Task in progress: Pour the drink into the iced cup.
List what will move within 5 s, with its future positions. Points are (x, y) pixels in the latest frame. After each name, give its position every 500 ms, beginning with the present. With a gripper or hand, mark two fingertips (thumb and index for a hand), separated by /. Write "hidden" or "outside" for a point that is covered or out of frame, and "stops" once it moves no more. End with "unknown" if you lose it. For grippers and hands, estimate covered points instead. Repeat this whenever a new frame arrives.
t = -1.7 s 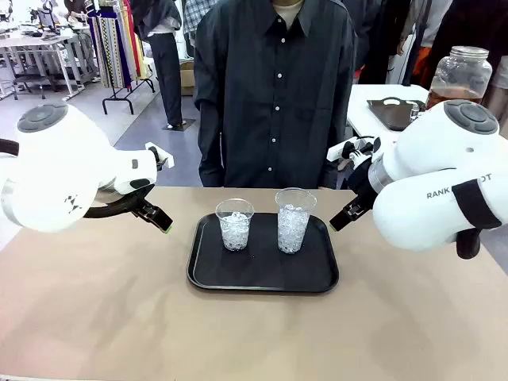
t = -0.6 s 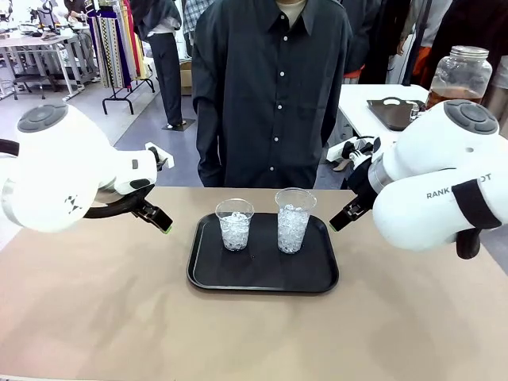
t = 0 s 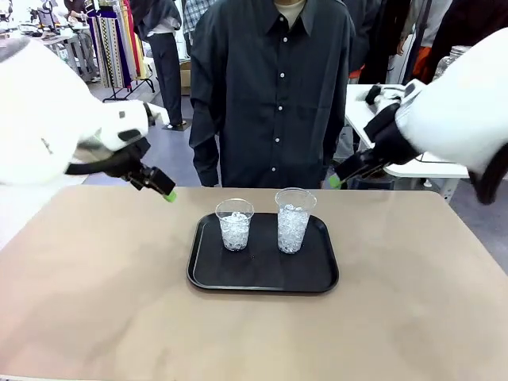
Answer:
hand on the left: outside outside outside (233, 186)/(229, 191) (224, 188)/(221, 194) (225, 188)/(221, 194) (227, 190)/(223, 195) (227, 189)/(223, 195) (224, 188)/(220, 194) (221, 188)/(217, 194) (214, 189)/(210, 194)
hand on the right: outside outside outside (320, 186)/(325, 190) (325, 187)/(329, 192) (321, 188)/(326, 192) (325, 174)/(331, 177) (292, 154)/(289, 163) (258, 176)/(242, 195) (252, 179)/(237, 200) (252, 179)/(237, 199)
robot's left gripper: (171, 197)/(143, 186) (164, 175)/(141, 182) (161, 175)/(141, 185) (159, 172)/(140, 185) (135, 168)/(132, 190) (133, 159)/(137, 188) (133, 146)/(139, 177) (133, 147)/(139, 177) (133, 147)/(139, 177) (133, 147)/(139, 177) (133, 153)/(141, 175)
robot's right gripper: (361, 176)/(333, 184) (370, 168)/(354, 156) (371, 173)/(358, 157) (371, 172)/(363, 149) (384, 174)/(389, 139) (382, 175)/(386, 140) (382, 167)/(389, 130) stops

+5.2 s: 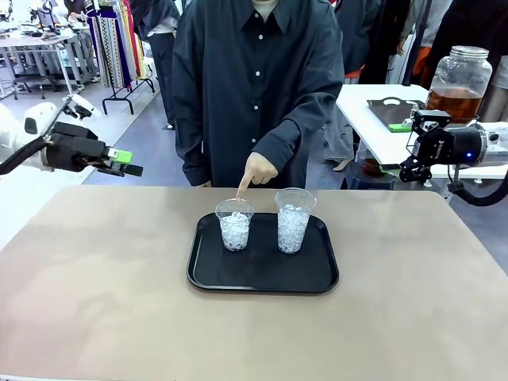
hand on the right: (252, 179)/(237, 199) (251, 180)/(237, 201) (252, 179)/(237, 200) (252, 179)/(237, 200) (252, 179)/(237, 199) (251, 179)/(237, 199) (250, 179)/(237, 199) (258, 180)/(248, 198) (279, 185)/(277, 196) (297, 189)/(301, 195) (303, 190)/(307, 195)
robot's left gripper: (131, 159)/(142, 172) (129, 164)/(142, 170) (133, 171)/(144, 169) (159, 190)/(163, 173) (168, 205)/(175, 186) (167, 204)/(174, 185) (181, 213)/(186, 193) (196, 224)/(199, 204) (205, 230)/(208, 210) (215, 231)/(219, 211) (222, 232)/(226, 212)

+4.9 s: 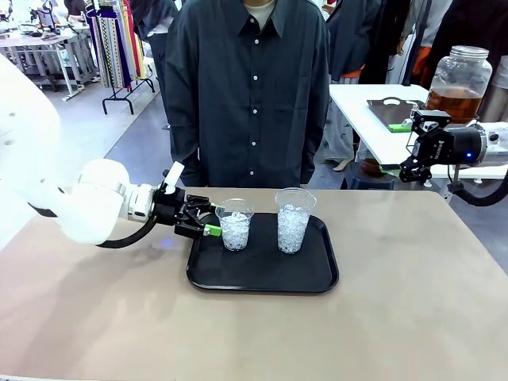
short clear plastic cup with ice: (235, 225) (235, 225) (235, 225) (236, 224) (237, 222) (239, 207) (240, 173) (240, 129) stops
hand on the right: (301, 190)/(305, 195) (312, 190)/(316, 195) outside outside outside outside outside (308, 176)/(317, 188) (296, 176)/(301, 181) (273, 145)/(276, 153) (255, 120)/(253, 130)
robot's left gripper: (220, 232)/(224, 212) (227, 233)/(231, 213) (234, 234)/(238, 214) (240, 234)/(243, 215) (242, 232)/(244, 215) (246, 211)/(247, 193) (248, 169)/(246, 152) (248, 123)/(244, 111) (248, 127)/(244, 115) stops

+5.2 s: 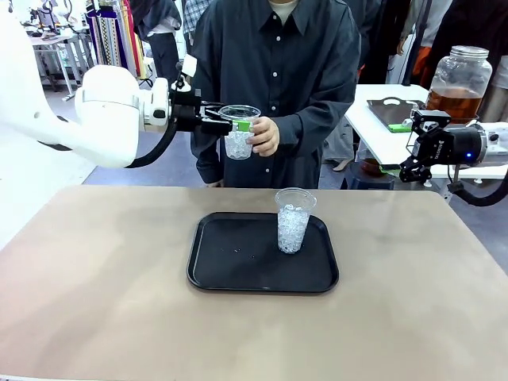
short clear plastic cup with ice: (240, 132) (240, 132) (240, 132) (240, 131) (241, 133) (245, 137) (245, 136) (243, 136) (251, 132) (301, 122) (346, 130)
hand on the left: (222, 189)/(218, 194) (225, 188)/(221, 194) (225, 189)/(221, 194) (224, 189)/(220, 194) (223, 189)/(219, 194) (222, 189)/(218, 194) (221, 189)/(217, 194) (219, 189)/(215, 194) (220, 189)/(216, 195) (260, 177)/(255, 184) (343, 137)/(341, 143)
hand on the right: (252, 120)/(248, 129) (252, 120)/(245, 131) (252, 120)/(245, 130) (251, 120)/(245, 130) (252, 121)/(247, 132) (256, 125)/(252, 135) (257, 125)/(253, 135) (256, 125)/(251, 135) (264, 121)/(260, 130) (312, 111)/(309, 120) (350, 118)/(351, 128)
robot's left gripper: (248, 127)/(244, 115) (248, 127)/(244, 115) (248, 127)/(244, 115) (248, 127)/(244, 114) (247, 128)/(243, 115) (228, 143)/(227, 131) (187, 176)/(190, 160) (168, 192)/(172, 176) stops

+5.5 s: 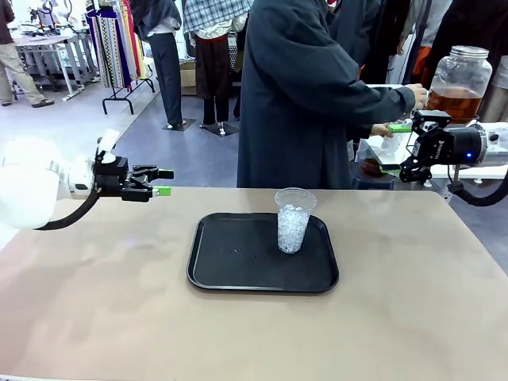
short clear plastic cup with ice: (391, 137) (400, 136) (402, 134) (402, 133) (402, 133) (402, 133) (398, 133) (393, 133) (392, 120) (396, 100) (398, 94)
hand on the left: (426, 98)/(428, 102) (428, 98)/(427, 105) (432, 97)/(431, 106) (432, 97)/(432, 106) (433, 97)/(432, 106) (433, 96)/(432, 106) (429, 96)/(430, 104) (423, 95)/(426, 101) (399, 109)/(401, 115) (365, 134)/(362, 141) (349, 144)/(346, 152)
hand on the right: (389, 125)/(393, 136) (395, 123)/(399, 133) (396, 123)/(401, 130) (396, 123)/(401, 130) (396, 123)/(401, 130) (396, 123)/(401, 130) (393, 123)/(398, 130) (387, 122)/(392, 130) (388, 109)/(393, 118) (394, 88)/(399, 99) (396, 84)/(401, 94)

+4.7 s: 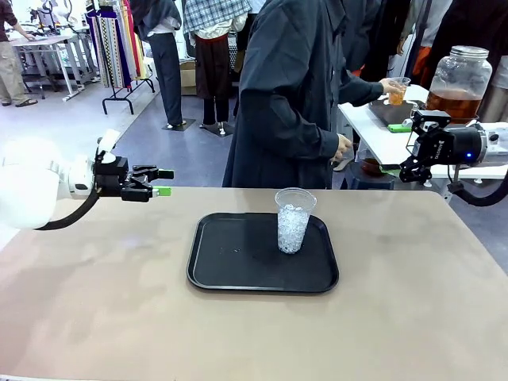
hand on the left: (351, 144)/(347, 152) (348, 144)/(345, 152) (342, 149)/(339, 157) (329, 167)/(324, 174) (327, 170)/(323, 178) (289, 177)/(288, 185) (267, 175)/(267, 181) (274, 167)/(284, 181) (278, 167)/(289, 184) stops
hand on the right: (396, 80)/(401, 91) (396, 86)/(401, 96) (389, 95)/(393, 104) (360, 119)/(358, 126) (340, 158)/(338, 165) (321, 179)/(325, 183) (319, 182)/(323, 185) (330, 186)/(334, 190) stops
robot's right gripper: (382, 168)/(389, 131) (382, 168)/(389, 131) (382, 168)/(389, 131) (382, 168)/(389, 131) (382, 168)/(389, 131) (382, 168)/(389, 131) (382, 168)/(389, 131) (382, 168)/(389, 131) (382, 168)/(389, 131) (382, 168)/(389, 131) (380, 168)/(393, 147)

